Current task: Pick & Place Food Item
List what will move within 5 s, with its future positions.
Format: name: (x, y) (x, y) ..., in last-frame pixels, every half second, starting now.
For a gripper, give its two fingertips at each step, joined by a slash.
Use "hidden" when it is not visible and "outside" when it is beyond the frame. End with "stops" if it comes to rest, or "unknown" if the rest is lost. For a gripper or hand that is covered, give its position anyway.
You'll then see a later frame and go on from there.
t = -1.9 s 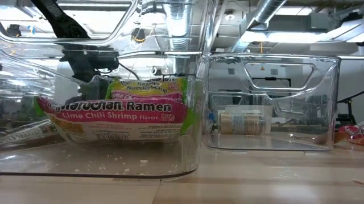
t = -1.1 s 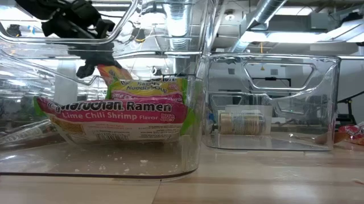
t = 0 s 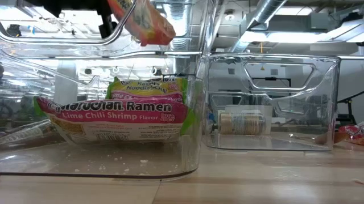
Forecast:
orange chicken ramen packet: (142, 18) (144, 14) (147, 10) (149, 6) (140, 28) (137, 46) (142, 60) (138, 73) (128, 88) (121, 94) (121, 94)
pink lime chili shrimp ramen packet: (115, 120) (115, 120) (115, 120) (115, 120) (115, 120) (115, 122) (115, 126) (114, 128) (112, 129) stops
robot's left gripper: outside outside outside outside outside outside (150, 18)/(151, 17) (139, 31)/(144, 20) outside (113, 13)/(113, 12) (121, 35)/(125, 28)

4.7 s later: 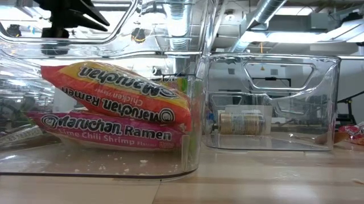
robot's left gripper: (113, 24)/(114, 20) (126, 35)/(130, 29) outside (119, 37)/(123, 32) (74, 96)/(81, 94) (70, 121)/(78, 118) (73, 125)/(82, 122) (74, 125)/(82, 122) (82, 122)/(82, 122) (82, 122)/(82, 122) (88, 120)/(89, 120)

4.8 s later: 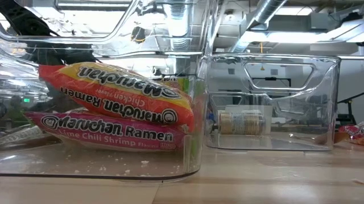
robot's left gripper: (83, 122)/(84, 122) (92, 118)/(92, 118) (100, 100)/(100, 100) (119, 73)/(119, 73) (131, 42)/(131, 42) (149, 7)/(149, 7) outside outside outside outside outside

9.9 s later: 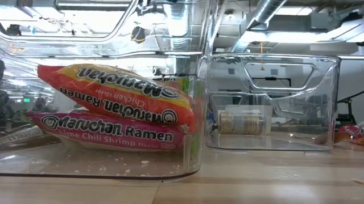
robot's left gripper: outside outside (156, 15)/(158, 12) outside outside outside stops
robot's right gripper: outside outside (227, 52)/(227, 52) (228, 71)/(228, 71) (231, 92)/(231, 92) (233, 103)/(233, 103) (232, 102)/(232, 102) (231, 102)/(233, 103) (230, 86)/(233, 88) (238, 68)/(241, 71) (244, 57)/(248, 61)

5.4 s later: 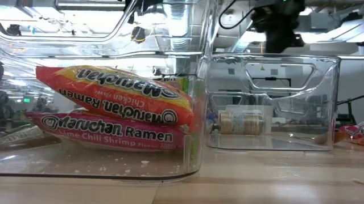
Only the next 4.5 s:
robot's right gripper: (268, 57)/(272, 60) (322, 40)/(323, 45) outside outside outside outside outside outside outside outside

